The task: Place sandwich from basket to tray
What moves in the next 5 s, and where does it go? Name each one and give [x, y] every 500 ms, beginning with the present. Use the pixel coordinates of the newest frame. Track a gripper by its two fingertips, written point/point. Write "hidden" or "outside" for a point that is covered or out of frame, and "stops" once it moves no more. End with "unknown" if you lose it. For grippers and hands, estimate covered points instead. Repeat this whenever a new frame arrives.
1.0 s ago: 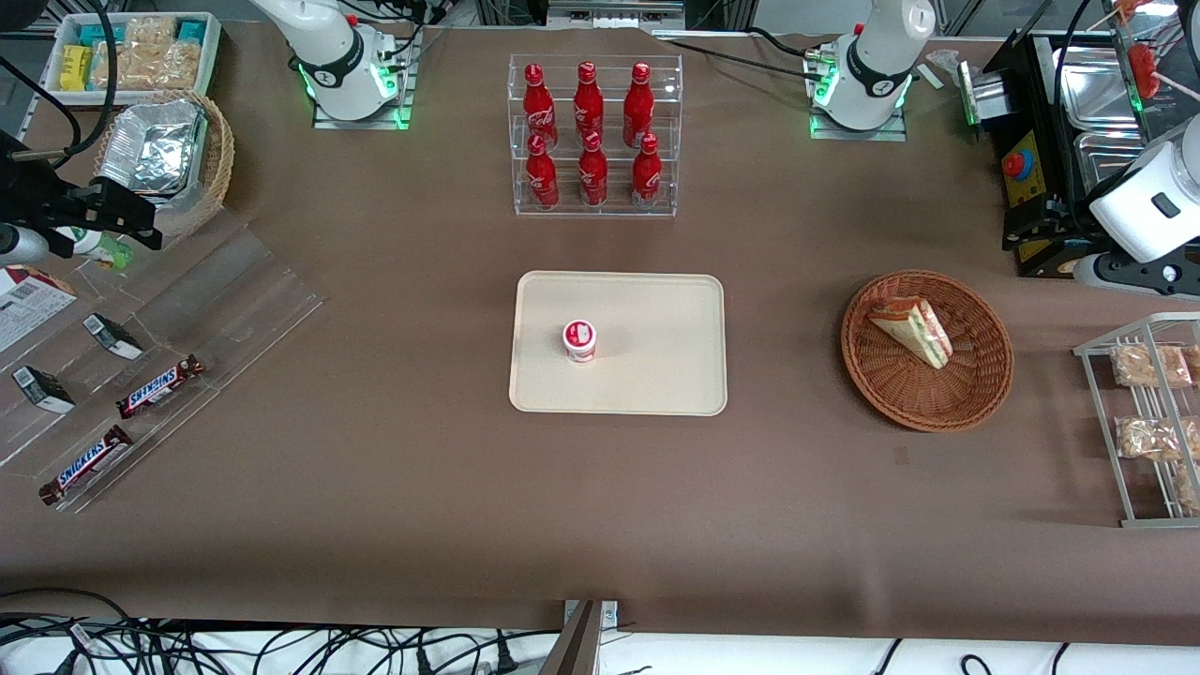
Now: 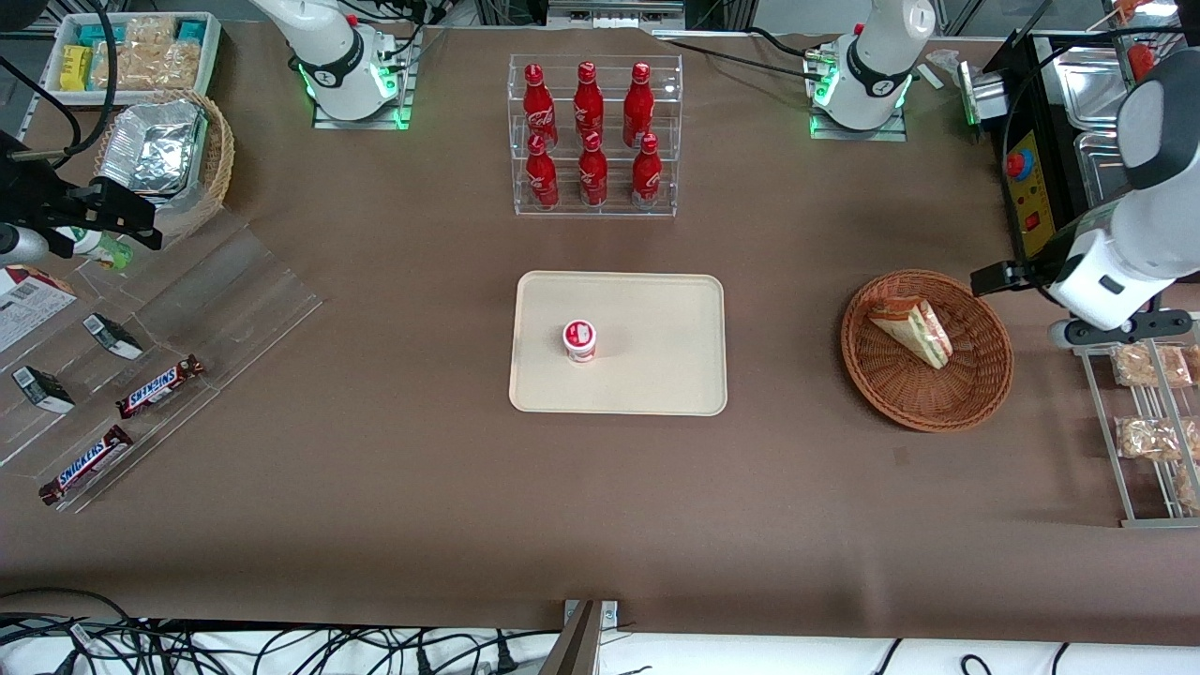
wrapped triangular sandwich: [913, 330] [913, 330] [913, 330] [913, 330] [913, 330] [913, 330] [941, 335] [971, 341] [975, 343] [924, 334] [839, 323]
gripper: [976, 290]/[1043, 281] [940, 313]/[993, 289] [915, 325]/[958, 296] [905, 329]/[943, 297] [892, 339]/[927, 306] [896, 335]/[918, 314] [914, 328]/[924, 320] [963, 331]/[972, 325] [980, 330]/[991, 326] [917, 314]/[929, 313] [836, 300]/[848, 301]

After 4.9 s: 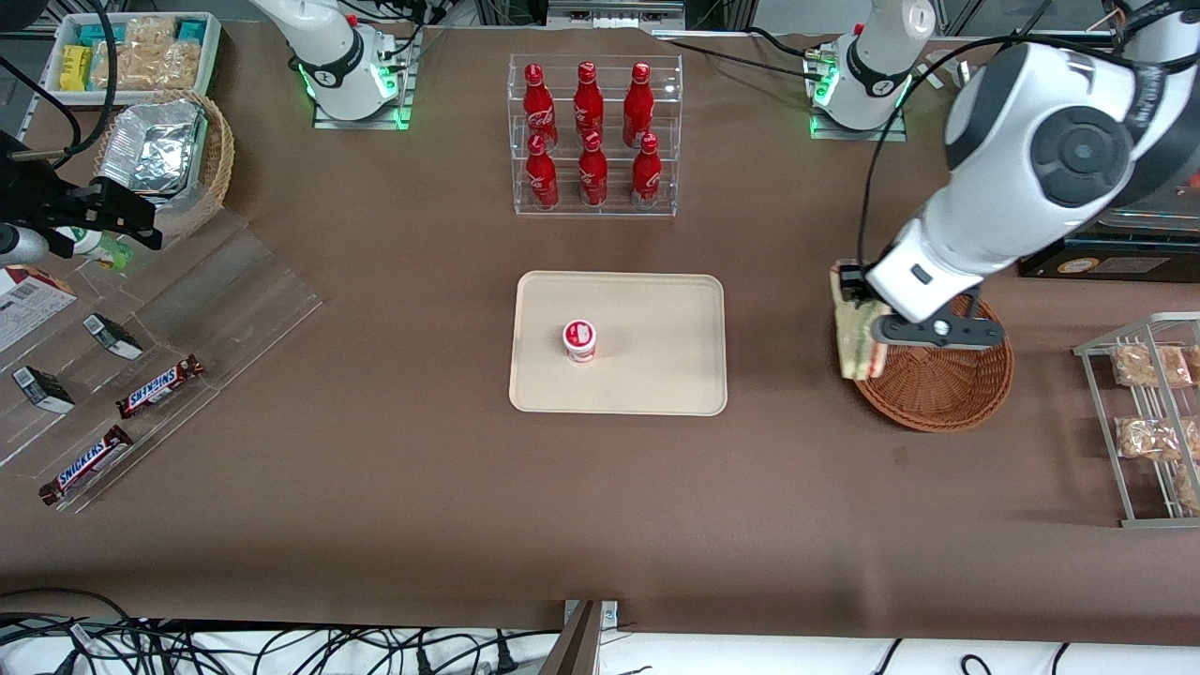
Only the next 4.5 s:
wrapped triangular sandwich: [859, 323] [755, 324] [714, 325] [697, 326] [682, 326] stops
gripper: [857, 303]/[869, 304] [747, 295]/[758, 297] [696, 296]/[706, 298] [681, 306]/[690, 307] [678, 310]/[687, 311] [660, 308]/[697, 311] [670, 332]/[724, 331] [741, 358]/[801, 343] [815, 368]/[876, 344] [884, 339]/[950, 321]

